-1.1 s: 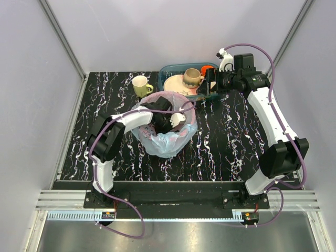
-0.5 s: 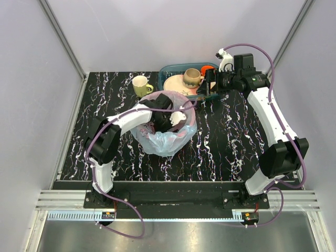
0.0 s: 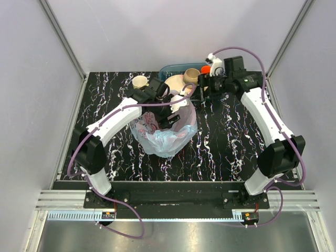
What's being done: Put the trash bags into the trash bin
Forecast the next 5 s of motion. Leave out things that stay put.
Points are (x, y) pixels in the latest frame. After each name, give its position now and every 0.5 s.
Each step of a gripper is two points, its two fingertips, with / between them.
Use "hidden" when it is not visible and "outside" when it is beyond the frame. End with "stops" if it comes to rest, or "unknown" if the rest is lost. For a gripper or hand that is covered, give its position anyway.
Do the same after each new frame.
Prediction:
translucent light blue trash bag: (164, 125) (164, 124) (165, 125) (166, 125) (166, 126) (165, 127) (166, 127) (168, 124) (169, 118) (170, 113) (173, 115)
red trash bin: (167, 121) (167, 121) (169, 123) (169, 123) (169, 123) (168, 124) (168, 124) (169, 122) (170, 117) (171, 113) (174, 116)
robot's left gripper: (168, 115)/(171, 127) (157, 130)/(157, 140) (157, 134)/(157, 144) (161, 124)/(161, 136) (164, 121)/(165, 134) (157, 107)/(161, 119) (147, 155)/(147, 161) (144, 131)/(147, 136) (140, 113)/(146, 116) (140, 101)/(146, 104) (123, 90)/(135, 92)
robot's right gripper: (191, 98)/(201, 96) (188, 108)/(194, 106) (188, 108)/(192, 106) (188, 108)/(193, 106) (188, 108)/(194, 106) (183, 88)/(193, 81) (171, 92)/(179, 86) (178, 107)/(184, 103) (184, 113)/(195, 108) (186, 113)/(199, 110) (194, 100)/(208, 100)

